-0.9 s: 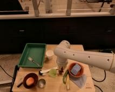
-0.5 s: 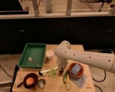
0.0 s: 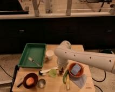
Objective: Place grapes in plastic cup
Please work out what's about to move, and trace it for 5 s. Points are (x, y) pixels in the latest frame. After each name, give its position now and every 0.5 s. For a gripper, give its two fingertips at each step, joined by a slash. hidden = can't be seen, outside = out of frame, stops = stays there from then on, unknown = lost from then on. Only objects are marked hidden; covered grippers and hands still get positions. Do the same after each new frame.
dark red grapes: (61, 71) (58, 71) (56, 71) (54, 71) (52, 71) (53, 71) (51, 70) hidden hidden hidden hidden
green plastic cup: (53, 73) (53, 73) (53, 73) (53, 73) (53, 73) (53, 74) (52, 73) (52, 73) (52, 73) (51, 74) (50, 74)
robot's right gripper: (63, 71)/(62, 71) (61, 70)/(60, 70) (57, 70)/(56, 70) (54, 70)/(53, 70) (57, 69)/(48, 72) (59, 67)/(46, 73) (59, 67)/(46, 73) stops

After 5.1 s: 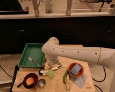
green plastic cup: (50, 74) (48, 78) (48, 79) (49, 79) stops

